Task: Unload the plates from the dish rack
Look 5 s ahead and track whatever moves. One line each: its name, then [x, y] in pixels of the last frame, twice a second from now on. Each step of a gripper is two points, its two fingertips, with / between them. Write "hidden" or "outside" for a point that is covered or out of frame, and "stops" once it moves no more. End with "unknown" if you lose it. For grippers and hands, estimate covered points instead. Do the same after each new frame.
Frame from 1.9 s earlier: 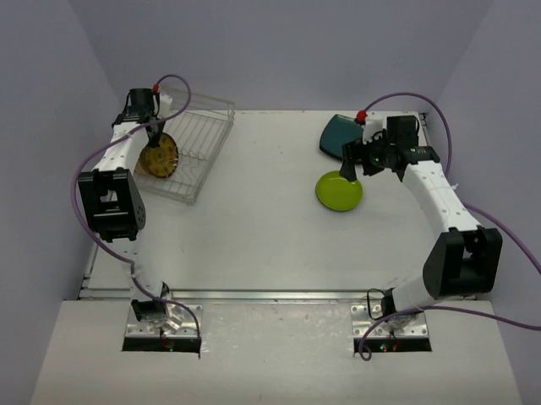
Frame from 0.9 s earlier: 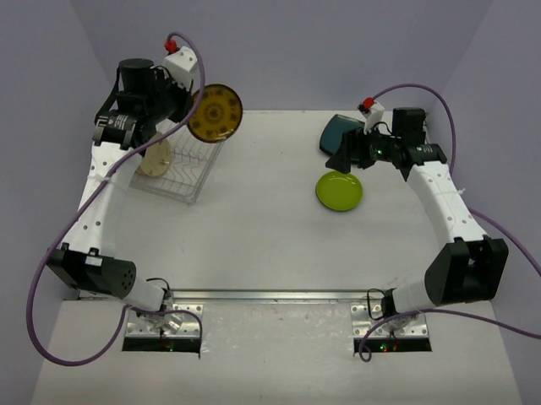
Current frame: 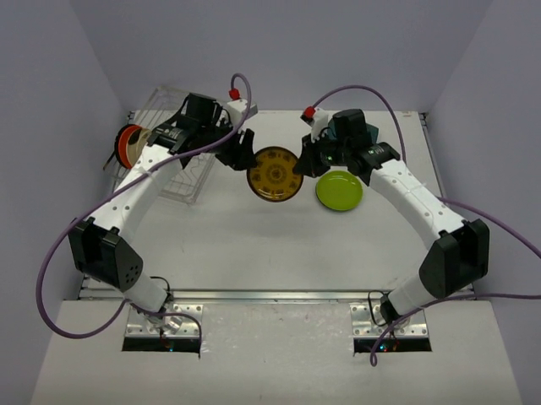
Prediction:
yellow patterned plate: [275, 174] [328, 183] [341, 188] stops
beige plate with small motifs: [150, 154] [150, 154] [150, 154] [150, 154] [150, 154] [149, 153] [141, 121] [227, 149] [266, 182] [296, 176] [333, 179]
robot's left gripper: [250, 156]/[257, 163] [186, 127]/[212, 133] [182, 130]/[209, 135] [151, 123]/[167, 128] [133, 139]/[140, 141] [140, 147]/[142, 148] [131, 132]/[131, 132] [207, 129]/[208, 129] [251, 173]/[251, 173] [243, 166]/[261, 181] [176, 128]/[204, 135]
robot's right gripper: [294, 169]/[294, 169] [348, 180]/[348, 180] [352, 187]/[362, 188] [356, 169]/[380, 169] [353, 174]/[377, 173] [353, 173]/[377, 172] [352, 174]/[376, 172] [334, 171]/[356, 167] [290, 180]/[306, 171] [291, 182]/[291, 182] [350, 182]/[350, 182]

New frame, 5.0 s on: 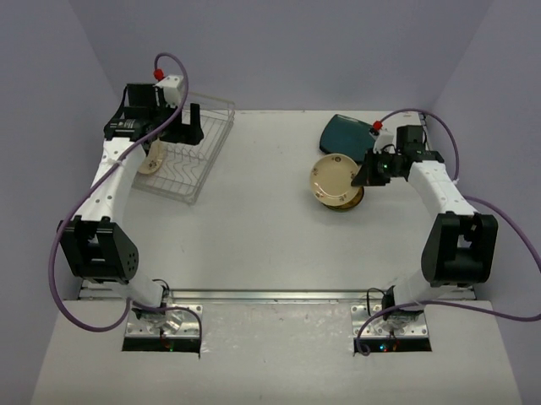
beige plate with small motifs: [336, 180] [341, 192] stops
beige plate with dark patch: [145, 151] [145, 151] [145, 151] [145, 151] [145, 151] [145, 151] [150, 124] [179, 112] [255, 157] [266, 167] [327, 180]
robot's left gripper: [176, 129]/[204, 136] [153, 131]/[183, 134] [117, 123]/[133, 124] [126, 138]/[129, 139] [129, 140]/[133, 142] [131, 142]/[132, 142] [124, 125]/[124, 125] [167, 100]/[167, 100] [239, 143]/[239, 143] [245, 148]/[248, 151] [192, 125]/[216, 133]
robot's right gripper: [353, 183]/[353, 183] [352, 190]/[367, 192] [357, 167]/[381, 167] [338, 177]/[363, 169] [339, 179]/[364, 171] [338, 179]/[363, 171] [337, 178]/[361, 170] [321, 168]/[340, 162] [282, 171]/[297, 160] [283, 160]/[283, 160] [352, 178]/[352, 178]

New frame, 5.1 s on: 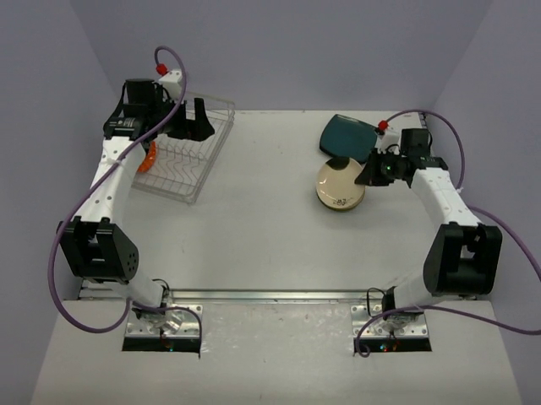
robot's left gripper: [190, 125]/[215, 131] [164, 127]/[192, 129] [99, 116]/[125, 121] [108, 132]/[116, 134] [123, 142]/[129, 144] [124, 144]/[130, 146] [122, 140]/[128, 142] [118, 136]/[124, 138] [119, 138]/[125, 139] [120, 137]/[124, 138] [123, 134]/[128, 136]
robot's right gripper: [356, 181]/[356, 181] [346, 190]/[366, 191] [352, 176]/[374, 176] [348, 180]/[370, 179] [346, 180]/[369, 179] [346, 180]/[368, 179] stops

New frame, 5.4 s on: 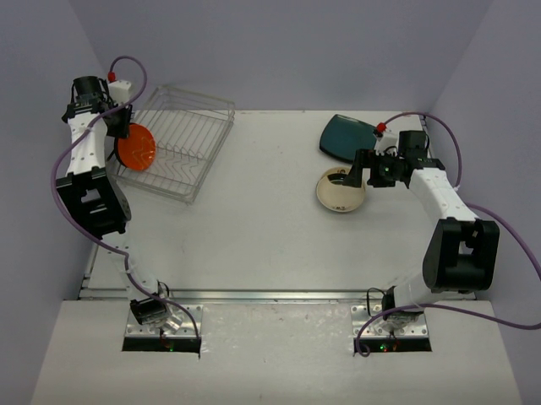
orange plate: [136, 147] [136, 147] [136, 147] [136, 147] [138, 148] [133, 139] [166, 109] [257, 191] [293, 182] [335, 175] [343, 183]
robot's left gripper: [124, 133]/[129, 134] [121, 134]/[126, 135] [122, 137]/[126, 138] [122, 139]/[126, 140] [126, 140]/[126, 140] [120, 132]/[120, 132] [146, 101]/[146, 101] [242, 180]/[242, 180] [249, 183]/[250, 184] [181, 145]/[204, 149] [181, 145]/[205, 149]
robot's right gripper: [344, 182]/[365, 182] [344, 183]/[365, 183] [344, 183]/[365, 183] [343, 183]/[365, 183] [343, 183]/[365, 183] [343, 183]/[365, 183] [338, 174]/[357, 172] [289, 182]/[302, 171] [282, 192]/[282, 192] [359, 174]/[359, 174] [358, 184]/[366, 186]

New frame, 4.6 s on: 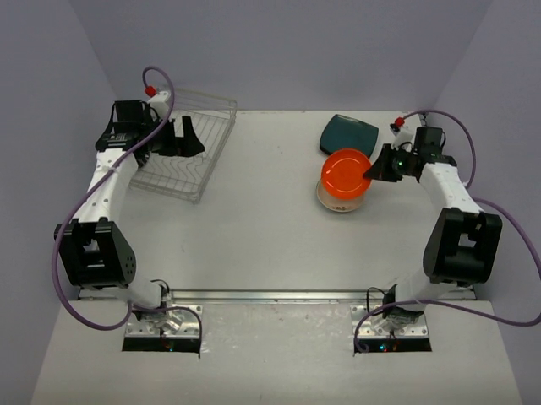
orange plate: [347, 174] [343, 185] [341, 190] stops
black plate: [134, 146] [134, 146] [134, 146] [134, 146] [132, 144] [133, 140] [234, 168] [268, 195] [331, 175] [344, 180] [342, 186]
robot's left gripper: [181, 144]/[205, 149] [179, 144]/[203, 147] [115, 106]/[128, 106] [117, 133]/[130, 135] [125, 140]/[126, 140] [128, 99]/[129, 100] [231, 161]/[231, 161] [263, 189]/[263, 190] [230, 164]/[246, 173] [214, 158]/[233, 164] [196, 152]/[220, 160]
robot's right gripper: [364, 175]/[364, 175] [355, 179]/[371, 184] [357, 162]/[381, 159] [350, 173]/[373, 169] [349, 174]/[372, 170] [347, 174]/[370, 169] [320, 174]/[336, 167] [283, 191]/[291, 185] [341, 171]/[341, 171] [352, 181]/[367, 186] [366, 164]/[391, 162]

